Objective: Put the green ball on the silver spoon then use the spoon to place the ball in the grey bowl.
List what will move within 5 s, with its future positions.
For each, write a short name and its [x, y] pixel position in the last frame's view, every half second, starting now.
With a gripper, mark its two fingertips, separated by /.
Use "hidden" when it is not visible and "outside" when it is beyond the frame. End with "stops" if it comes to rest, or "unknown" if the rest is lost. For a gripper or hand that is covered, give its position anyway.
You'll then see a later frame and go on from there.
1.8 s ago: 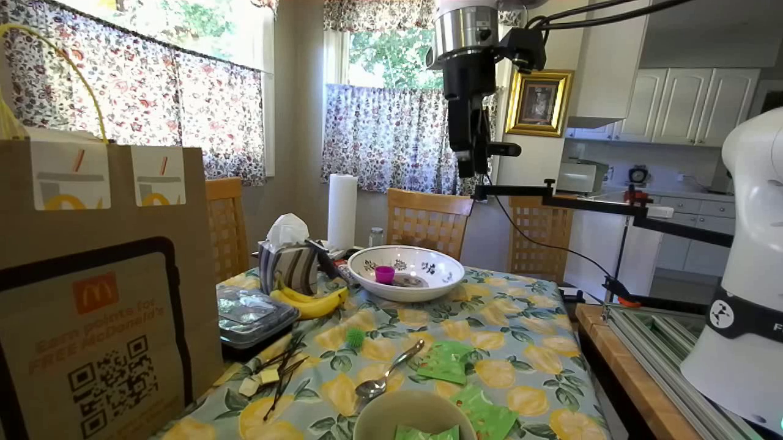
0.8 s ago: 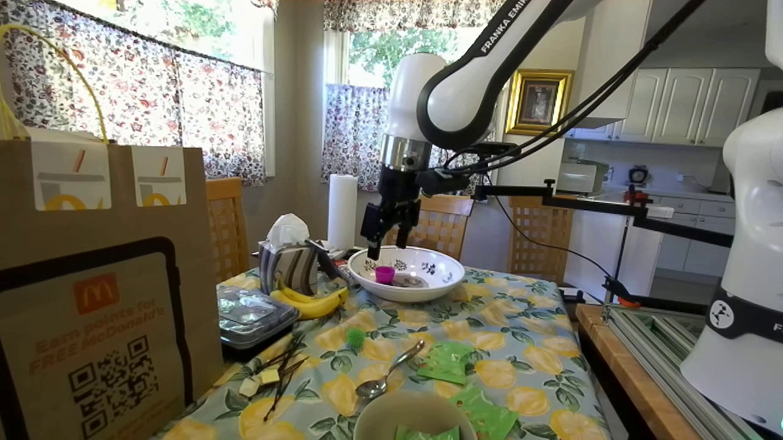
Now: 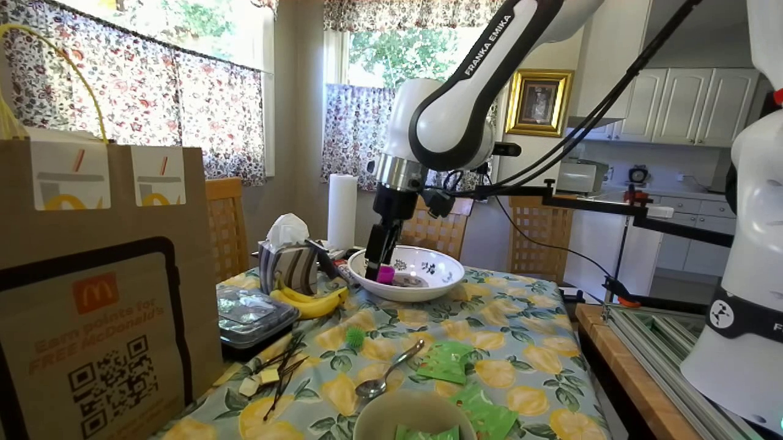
green spiky ball: [355, 337] [355, 337] [355, 337] [355, 337] [355, 337] [363, 343] [372, 350] [380, 361] [384, 365] stops
gripper: [384, 264]/[371, 279] [379, 290]/[375, 308] [368, 303]/[363, 324] [358, 319]/[355, 339] [355, 337]/[354, 347] [358, 337]/[359, 345] [373, 352]/[375, 360] [380, 361]/[384, 370] stops

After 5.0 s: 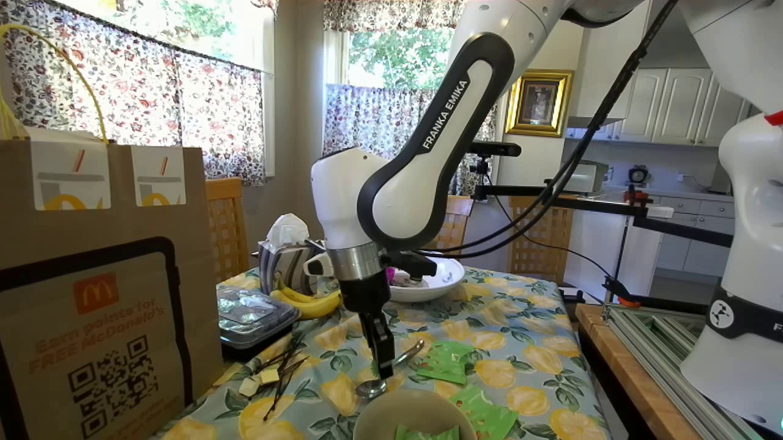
green spiky ball: [383, 368] [382, 373] [377, 379] [376, 380] [376, 380] [376, 380] [376, 380] [376, 380] [376, 380] [372, 347] [379, 333]
gripper: [382, 366]/[387, 375] [382, 366]/[389, 379] [377, 353]/[392, 381] [384, 327]/[384, 357] [390, 325]/[401, 356] [383, 334]/[406, 360] [386, 338]/[414, 361] [390, 340]/[419, 361] [400, 351]/[412, 361] [401, 354]/[407, 358] [399, 353]/[404, 357]

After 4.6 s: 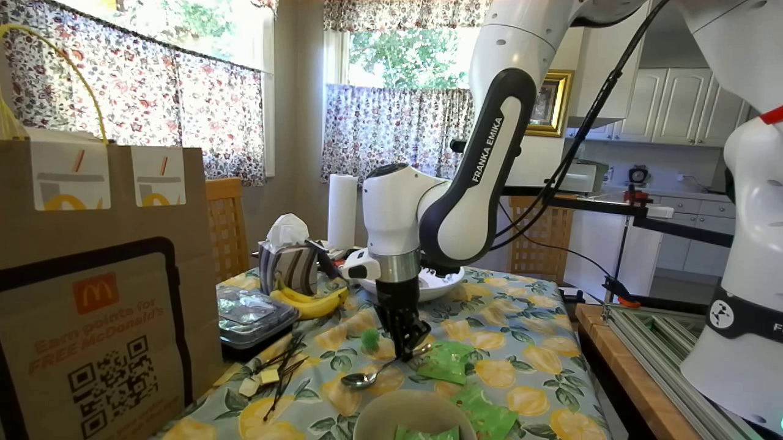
green spiky ball: [371, 339] [381, 331] [387, 326] [388, 325] [388, 325] [388, 325] [382, 322] [370, 318] [375, 336] [380, 337] [371, 349]
gripper: [401, 354]/[407, 358] [393, 348]/[401, 355] [381, 301]/[388, 323] [396, 297]/[388, 323] [407, 303]/[390, 328] [399, 305]/[382, 330] [392, 318]/[385, 330] [374, 317]/[369, 325] [380, 335]/[380, 343] [383, 334]/[383, 342] [375, 345]/[376, 354]

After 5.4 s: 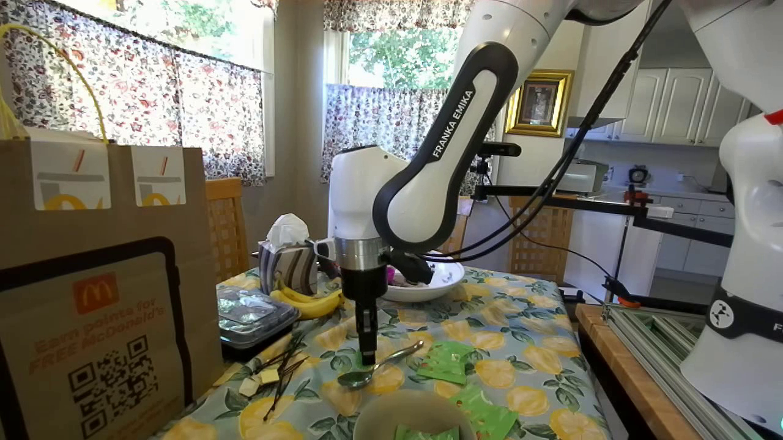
gripper: [368, 353]/[369, 363] [364, 361]/[365, 371] [363, 364]/[363, 375] [360, 355]/[362, 381] [378, 331]/[374, 362] [388, 321]/[403, 351] [377, 324]/[395, 353] [377, 333]/[399, 360] [379, 343]/[404, 368] [385, 355]/[400, 369] [390, 361]/[394, 365]

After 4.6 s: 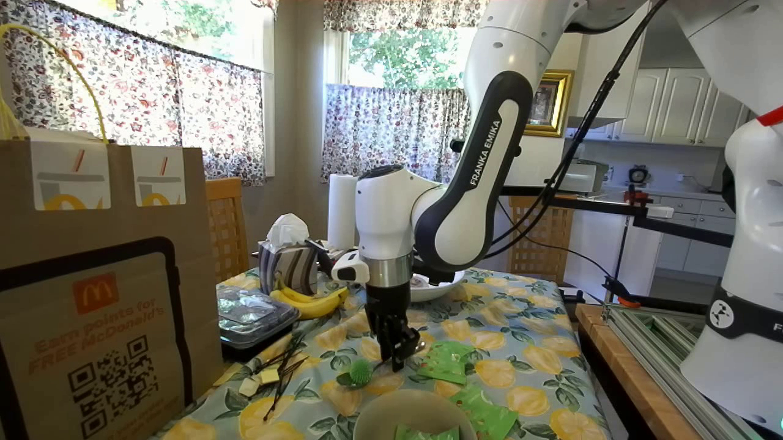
green spiky ball: [360, 370] [358, 370] [357, 369] [354, 366] [362, 359] [377, 344] [390, 341] [400, 347] [412, 357] [418, 363] [419, 369]
silver spoon: [380, 365] [380, 365] [379, 364] [376, 362] [384, 354] [397, 337] [410, 331] [417, 337] [425, 346] [429, 349] [428, 352]
gripper: [387, 357]/[398, 369] [389, 361]/[393, 365] [388, 359]/[392, 364] [384, 356]/[389, 361] [393, 349]/[397, 353] [404, 333]/[410, 337] [416, 325]/[422, 328] [424, 325]/[431, 329] [432, 332]/[440, 335] [437, 329]/[445, 332] [435, 322]/[443, 324]

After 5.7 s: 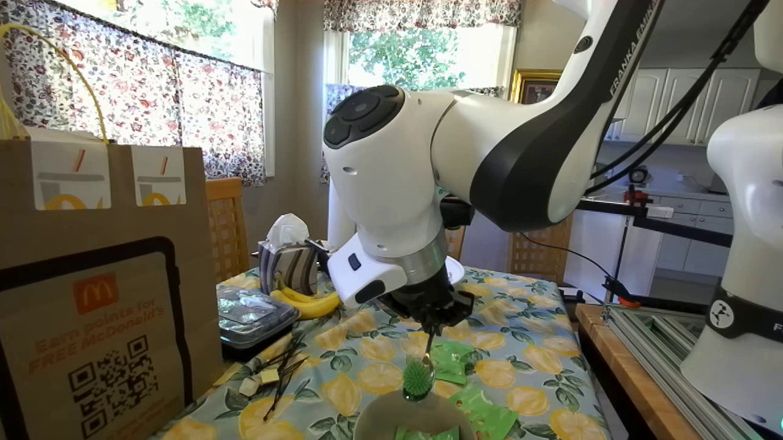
green spiky ball: [417, 378] [424, 380] [418, 416] hidden hidden hidden hidden hidden hidden hidden hidden
silver spoon: [426, 357] [432, 355] [441, 348] [430, 345] [399, 335] [381, 320] [381, 323] [383, 337] [383, 349] [380, 356] [377, 364]
gripper: [429, 327]/[438, 329] [432, 323]/[440, 324] [443, 312]/[451, 312] [441, 301]/[449, 302] [402, 305]/[410, 308] [393, 307]/[399, 311] [389, 318]/[393, 322] [393, 334]/[397, 338] [390, 347]/[393, 351] [386, 355]/[390, 360] [386, 361]/[389, 365]

